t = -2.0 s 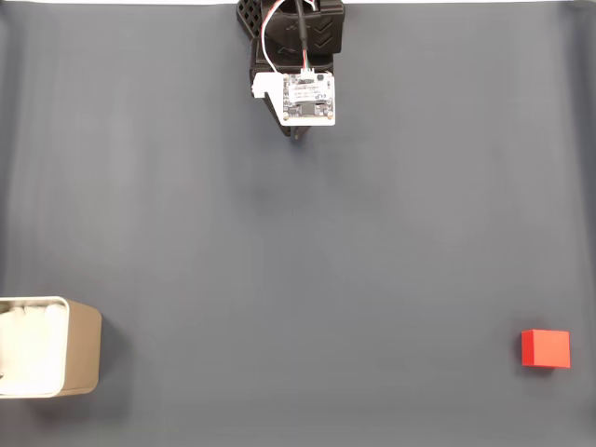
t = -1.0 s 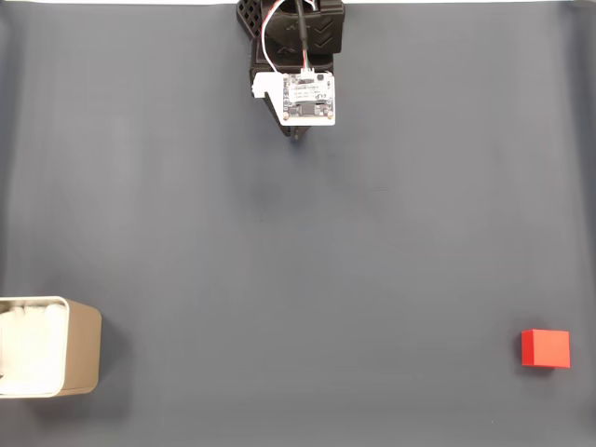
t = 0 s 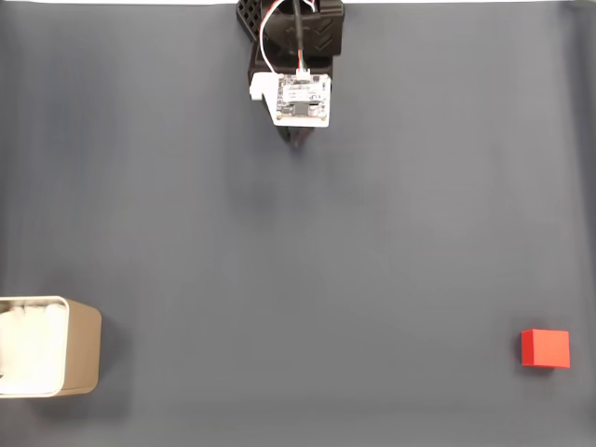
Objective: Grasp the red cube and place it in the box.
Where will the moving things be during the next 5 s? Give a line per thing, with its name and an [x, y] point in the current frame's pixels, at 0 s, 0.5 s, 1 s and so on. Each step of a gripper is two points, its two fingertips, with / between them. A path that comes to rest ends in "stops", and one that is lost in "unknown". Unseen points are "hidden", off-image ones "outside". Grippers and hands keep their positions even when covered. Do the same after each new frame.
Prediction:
black robot gripper: [288, 142]/[297, 145] [296, 165]/[308, 167] [311, 196]/[325, 197] [346, 218]/[360, 217] [412, 226]/[424, 223] [469, 238]/[486, 230] [497, 260]/[526, 245] [509, 288]/[550, 264] [515, 304]/[557, 275] [520, 320]/[563, 287] [523, 333]/[568, 298]

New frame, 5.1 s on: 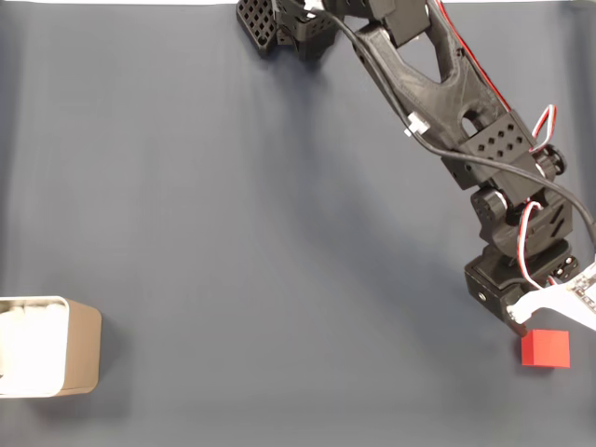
red cube: [546, 348] [546, 348] [549, 348] [556, 347] [564, 339] [570, 332] [570, 332] [575, 328] [582, 321] [554, 330] [463, 363]
black robot gripper: [523, 335]/[568, 300] [524, 343]/[570, 308] [529, 355]/[573, 318] [545, 366]/[577, 320] [558, 357]/[585, 318] [561, 348]/[587, 314] [548, 340]/[584, 312] [551, 336]/[588, 307] [557, 332]/[594, 300] [522, 338]/[567, 305] [432, 367]/[483, 343]

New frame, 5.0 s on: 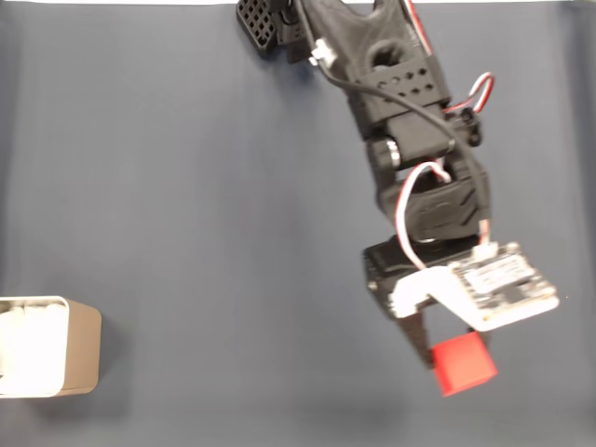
red cube: [463, 363] [362, 381] [267, 381] [188, 373] [116, 364] [69, 362] [38, 357] [14, 347] [4, 341] stops
black robot gripper: [432, 367]/[483, 343] [333, 378]/[391, 374] [241, 375]/[298, 383] [164, 365]/[222, 380] [93, 356]/[151, 376] [47, 351]/[101, 378] [17, 343]/[69, 372] [2, 332]/[43, 364] [0, 326]/[31, 359] [0, 323]/[25, 356] [0, 321]/[34, 355]

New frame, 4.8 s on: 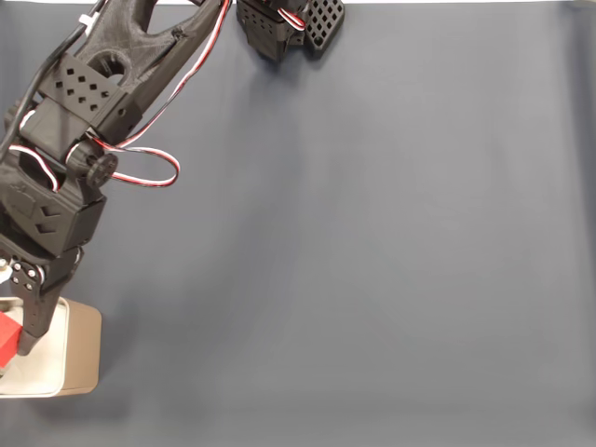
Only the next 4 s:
red cube: [1, 338] [14, 345] [28, 351] [41, 358] stops
black robot gripper: [0, 321]/[21, 354] [0, 321]/[54, 357] [0, 321]/[87, 359] [0, 321]/[119, 362] [53, 326]/[109, 346] [197, 262]/[217, 267] [281, 197]/[292, 199] [285, 163]/[294, 165] [288, 136]/[295, 139]

